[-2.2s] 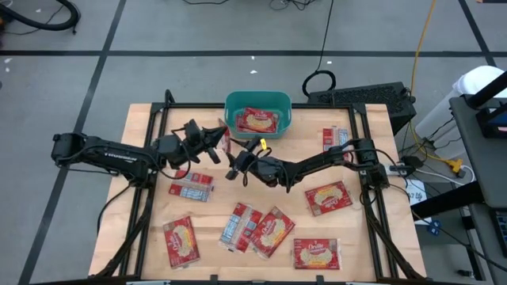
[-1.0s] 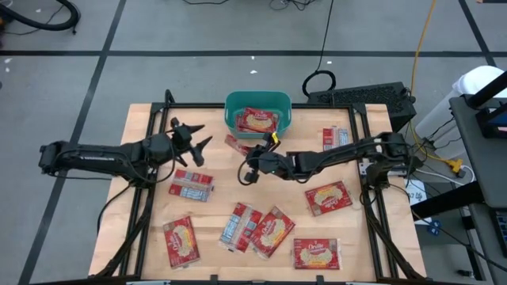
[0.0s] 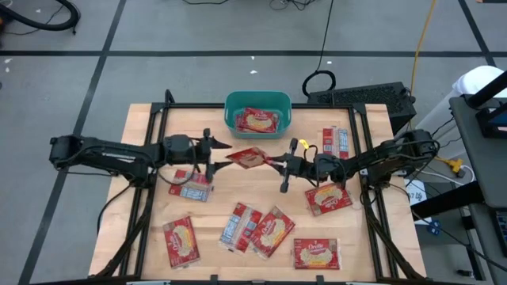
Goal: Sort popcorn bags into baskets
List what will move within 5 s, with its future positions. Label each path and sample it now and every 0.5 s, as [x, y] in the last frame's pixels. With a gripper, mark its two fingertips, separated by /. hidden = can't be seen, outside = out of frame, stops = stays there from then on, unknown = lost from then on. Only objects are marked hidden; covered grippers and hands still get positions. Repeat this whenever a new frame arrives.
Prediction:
red popcorn bag: [249, 158] [250, 155] [253, 132] [257, 101] [258, 109] [253, 108] [257, 116] stops
red popcorn bag: [335, 145] [335, 145] [335, 145] [335, 145] [335, 145] [335, 145] [335, 145] [335, 145] [332, 146] [325, 149] [318, 151]
robot's left gripper: [233, 147]/[234, 162] [238, 153]/[238, 154] [236, 127]/[236, 129] [241, 100]/[241, 102] [244, 107]/[244, 109] [238, 96]/[240, 102] [231, 103]/[234, 109] [224, 136]/[225, 141] [227, 145]/[228, 150] stops
robot's right gripper: [264, 160]/[264, 159] [264, 158]/[265, 157] [272, 145]/[277, 139] [270, 157]/[274, 150] [270, 165]/[273, 158] [270, 164]/[274, 158] [273, 162]/[277, 156] [284, 159]/[288, 153] [313, 159]/[319, 153] [322, 161]/[327, 153] [318, 164]/[322, 160]

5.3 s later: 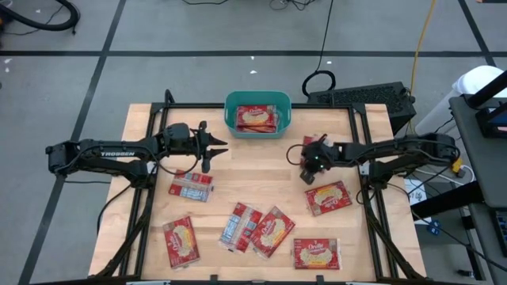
red popcorn bag: [314, 153] [313, 153] [311, 154] [305, 153] [299, 153] [292, 158] [286, 163] [285, 164] [274, 160] [253, 153] [251, 153]
robot's left gripper: [228, 144]/[228, 150] [228, 144]/[228, 150] [228, 144]/[228, 150] [228, 144]/[228, 150] [230, 145]/[231, 150] [254, 159]/[253, 172] [274, 169]/[272, 181] [279, 173]/[279, 174] [272, 164]/[271, 165] [253, 153]/[253, 154] [250, 155]/[250, 156]
robot's right gripper: [300, 166]/[301, 166] [296, 176]/[297, 174] [301, 173]/[304, 164] [300, 167]/[300, 166] [289, 163]/[289, 163] [285, 170]/[285, 170] [282, 174]/[282, 174] [280, 174]/[280, 174] [281, 164]/[281, 161] [264, 152]/[267, 145] [253, 158]/[256, 150]

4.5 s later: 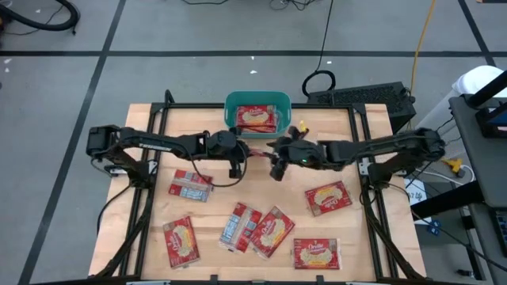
red popcorn bag: [253, 153] [251, 153] [250, 152] [257, 136] [256, 116] [255, 104] stops
robot's left gripper: [253, 153]/[253, 154] [250, 155]/[250, 156] [251, 153]/[251, 156] [236, 140]/[237, 146] [230, 148]/[232, 153] stops
robot's right gripper: [264, 152]/[267, 145] [253, 158]/[256, 150] [255, 154]/[256, 153] [256, 149]/[257, 148] [259, 113]/[259, 113] [258, 101]/[258, 101] [257, 106]/[258, 105] [259, 106]/[260, 105] [258, 103]/[265, 99] [258, 106]/[266, 100] [263, 108]/[272, 100]

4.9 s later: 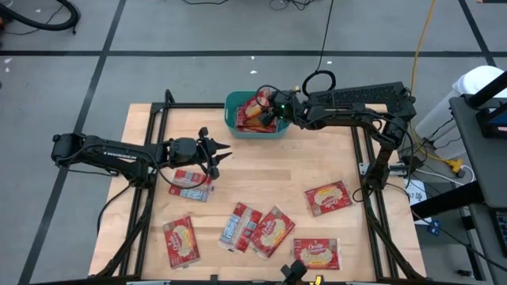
red popcorn bag: [191, 185] [191, 185] [191, 185] [191, 185] [191, 185] [191, 185] [192, 185] [197, 178] [218, 178] [231, 168] [239, 169]
robot's left gripper: [230, 147]/[232, 153] [230, 147]/[232, 153] [225, 152]/[227, 158] [211, 178]/[212, 184] [195, 186]/[195, 192] [182, 187]/[186, 200] [171, 185]/[175, 196] [182, 188]/[182, 189] [199, 186]/[199, 186] [213, 176]/[213, 176] [223, 175]/[223, 175]
robot's right gripper: [261, 107]/[270, 100] [260, 108]/[269, 100] [247, 119]/[255, 109] [242, 148]/[246, 138] [244, 166]/[247, 154] [248, 169]/[250, 157] [249, 169]/[251, 158] [248, 169]/[251, 157] [248, 178]/[250, 166] [249, 177]/[252, 163] [249, 173]/[251, 161]

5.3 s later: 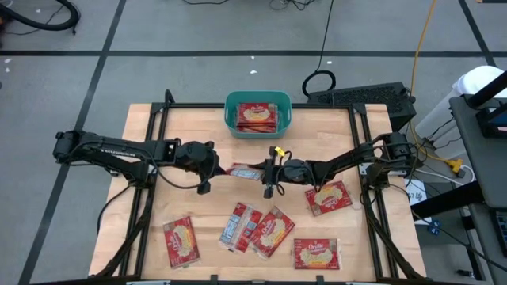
red popcorn bag: [244, 172] [254, 157] [261, 145] [253, 146] [245, 146] [236, 143] [230, 153] [229, 158] stops
robot's left gripper: [226, 172]/[226, 173] [220, 145]/[223, 154] [234, 142]/[237, 152] [243, 142]/[245, 152] [244, 151]/[244, 153] [232, 145]/[232, 146] [227, 155]/[227, 156] [225, 158]/[225, 160] [221, 157]/[221, 158] [213, 151]/[217, 158] [205, 148]/[212, 157]
robot's right gripper: [248, 171]/[249, 166] [255, 164]/[255, 164] [267, 143]/[267, 143] [253, 146]/[253, 146] [247, 146]/[248, 144] [263, 144]/[267, 138] [243, 149]/[247, 139] [233, 154]/[235, 146] [236, 157]/[237, 154] [248, 169]/[250, 164] [250, 171]/[252, 165]

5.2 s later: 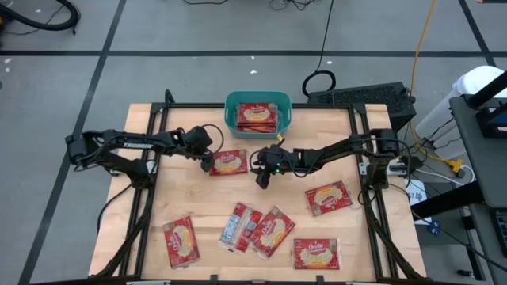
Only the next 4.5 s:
red popcorn bag: [228, 162] [232, 164] [236, 166] [238, 168] [238, 167] [241, 164] stops
robot's left gripper: [208, 152]/[214, 160] [217, 157]/[220, 163] [213, 156]/[220, 166] [221, 163]/[225, 172] [223, 163]/[223, 164] [225, 156]/[225, 157] [229, 158]/[229, 159] [226, 144]/[230, 156] [224, 154]/[226, 166] [231, 157]/[231, 163]
robot's right gripper: [250, 170]/[253, 164] [250, 175]/[254, 167] [252, 174]/[254, 169] [251, 174]/[254, 169] [252, 165]/[255, 159] [255, 165]/[260, 154] [257, 164]/[259, 159] stops

